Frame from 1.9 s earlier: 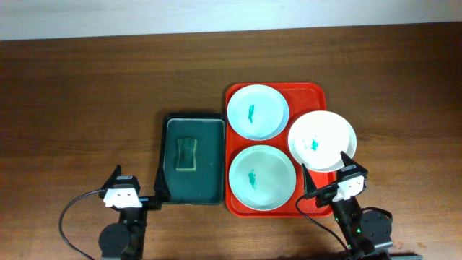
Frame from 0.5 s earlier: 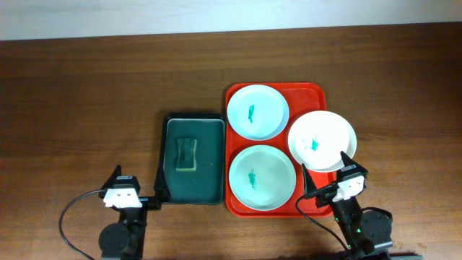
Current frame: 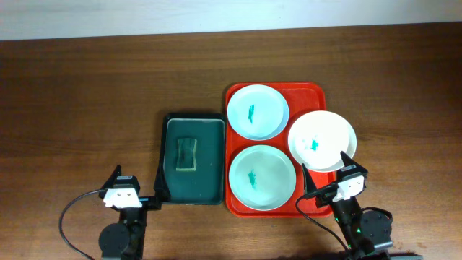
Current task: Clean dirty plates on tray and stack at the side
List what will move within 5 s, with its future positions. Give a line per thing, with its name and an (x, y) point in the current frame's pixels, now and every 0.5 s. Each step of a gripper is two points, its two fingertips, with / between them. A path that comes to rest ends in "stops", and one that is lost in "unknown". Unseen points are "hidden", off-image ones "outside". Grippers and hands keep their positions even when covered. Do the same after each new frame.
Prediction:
green and yellow sponge: (186, 155) (186, 155) (186, 155) (186, 155) (186, 155) (186, 156) (187, 160) (188, 161) (189, 153) (191, 145) (228, 157)
robot's left gripper: (120, 166)/(159, 164) (120, 166)/(159, 164) (124, 165)/(162, 165) (128, 151)/(171, 162) (163, 151)/(196, 152) (190, 163)/(190, 163) (184, 147)/(191, 146) (179, 157)/(194, 157) (188, 155)/(188, 155) (192, 148)/(192, 148) (262, 167)/(262, 167)
robot's right gripper: (304, 165)/(340, 153) (304, 165)/(340, 153) (299, 168)/(333, 153) (310, 167)/(347, 150) (293, 155)/(326, 153) (301, 168)/(335, 169) (302, 168)/(336, 169) (312, 163)/(342, 168) (295, 173)/(312, 177) (290, 173)/(291, 173) (289, 173)/(290, 173)

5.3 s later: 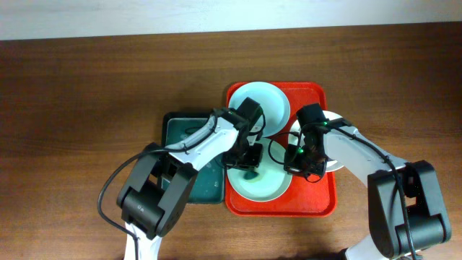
pale green plate: (260, 170) (260, 168) (261, 165) (262, 163) (261, 165) (260, 166) (245, 154) (219, 133) (198, 129) (197, 130) (226, 133)
green and yellow sponge: (250, 165) (254, 160) (253, 159) (259, 156) (250, 153) (212, 155) (193, 158) (190, 160) (190, 160) hidden hidden
robot's left gripper: (252, 169)/(252, 169) (273, 163)/(273, 163) (241, 171)/(241, 171) (274, 157)/(274, 157) (238, 150)/(238, 150) (198, 136)/(198, 136) (176, 158)/(202, 158) (111, 150)/(150, 135) stops
robot's right gripper: (289, 173)/(290, 173) (290, 173)/(290, 173) (290, 174)/(290, 174) (291, 173)/(291, 173) (290, 173)/(290, 173) (291, 175)/(291, 175) (292, 175)/(292, 175) (256, 131)/(256, 131) (231, 123)/(231, 123) stops

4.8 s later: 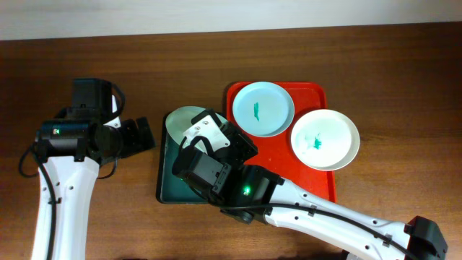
pale green plate: (197, 130) (268, 137) (339, 144) (397, 150) stops
white plate: (325, 140) (325, 140) (325, 140) (325, 140) (325, 139) (315, 141) (273, 162) (273, 169) stops
green and yellow sponge: hidden hidden hidden (191, 159) (191, 159) (191, 159) (191, 159) (191, 160) (188, 166) (188, 169) (187, 164)
robot's left gripper: (111, 152)/(149, 137) (110, 152)/(149, 137) (110, 153)/(149, 138) (110, 153)/(149, 138) (110, 153)/(149, 138) (110, 153)/(149, 138) (110, 153)/(149, 138) (151, 150)/(181, 146) (189, 170)/(189, 170) (186, 160)/(193, 160) (181, 160)/(196, 160)
robot's right gripper: (230, 123)/(230, 123) (237, 133)/(237, 133) (390, 128)/(390, 128) (414, 173)/(419, 180) (360, 126)/(378, 132) (353, 147)/(354, 147) (298, 170)/(298, 170) (296, 145)/(312, 145) (301, 153)/(314, 152) stops

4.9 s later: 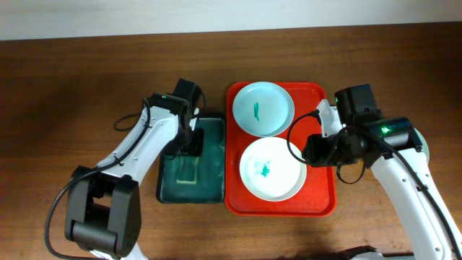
white plate: (273, 169) (273, 169) (273, 169) (272, 169) (272, 169) (271, 170) (271, 170) (271, 170) (269, 163) (266, 152) (263, 142)
green and yellow sponge: (187, 167) (188, 151) (204, 137) (258, 156) (274, 164) (279, 168) (268, 165) (256, 163) (240, 161) (221, 161) (201, 160)
robot's left gripper: (181, 153)/(197, 154) (187, 170)/(187, 170) (196, 138)/(196, 138) (265, 157)/(265, 157) (244, 162)/(244, 162) (283, 175)/(283, 175) (241, 162)/(241, 162) (278, 165)/(278, 165) (242, 150)/(242, 150) (194, 140)/(194, 140) (159, 141)/(196, 133)
robot's right gripper: (303, 155)/(314, 155) (320, 153)/(331, 155) (306, 166)/(316, 167) (301, 171)/(302, 171) (299, 173)/(299, 173) (300, 175)/(301, 175) (298, 176)/(298, 176) (301, 176)/(301, 176) (300, 176)/(301, 176) (301, 178)/(301, 178) (306, 157)/(307, 157)

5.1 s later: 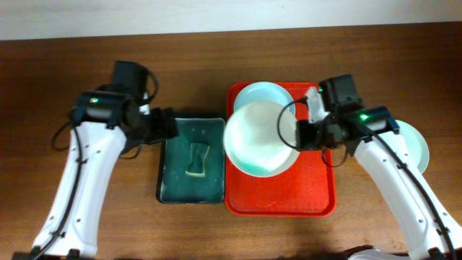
white plate: (262, 139) (195, 140) (191, 132) (199, 129) (199, 129) (256, 135) (343, 143) (396, 148) stops
light blue plate: (264, 109) (264, 109) (264, 109) (264, 109) (264, 109) (264, 109) (264, 109) (264, 109) (264, 109) (282, 154) (269, 166)
robot's left gripper: (140, 142)/(177, 130) (106, 155)/(143, 137) (106, 155)/(143, 137) (106, 155)/(143, 137) (106, 155)/(143, 137) (106, 155)/(143, 136) (106, 155)/(143, 136) (106, 155)/(143, 137) (106, 155)/(143, 137) (106, 155)/(143, 137) (116, 149)/(151, 133)
robot's right gripper: (298, 140)/(298, 140) (230, 128)/(230, 128) (223, 125)/(223, 124) (226, 123)/(226, 123) (226, 123)/(226, 123) (248, 135)/(248, 135) (422, 152)/(422, 153) (392, 128)/(406, 141) (287, 109)/(299, 108) (314, 153)/(314, 153) (299, 149)/(312, 152)

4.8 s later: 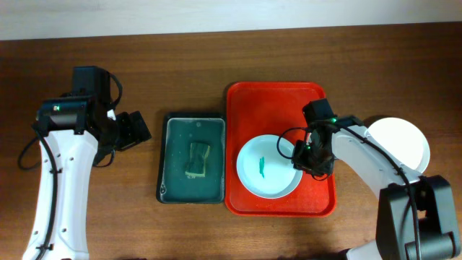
green and yellow sponge: (197, 160) (197, 160) (193, 165) (193, 169) (192, 165) (204, 149) (239, 149) (261, 160) (258, 156) (234, 144) (203, 143)
robot's left gripper: (106, 154)/(143, 136) (177, 166)/(195, 166) (184, 156)/(200, 157) (189, 161)/(195, 161) (192, 179)/(193, 179) (192, 147)/(192, 147) (255, 147)/(255, 147) (269, 167)/(269, 167) (245, 155)/(245, 155) (271, 166)/(271, 166) (198, 146)/(198, 146)
robot's right gripper: (295, 168)/(305, 171) (308, 151)/(323, 153) (308, 154)/(323, 155) (309, 155)/(322, 156) (311, 155)/(325, 156) (316, 157)/(328, 159) (300, 166)/(309, 168) (296, 166)/(296, 166) (295, 167)/(295, 167) stops

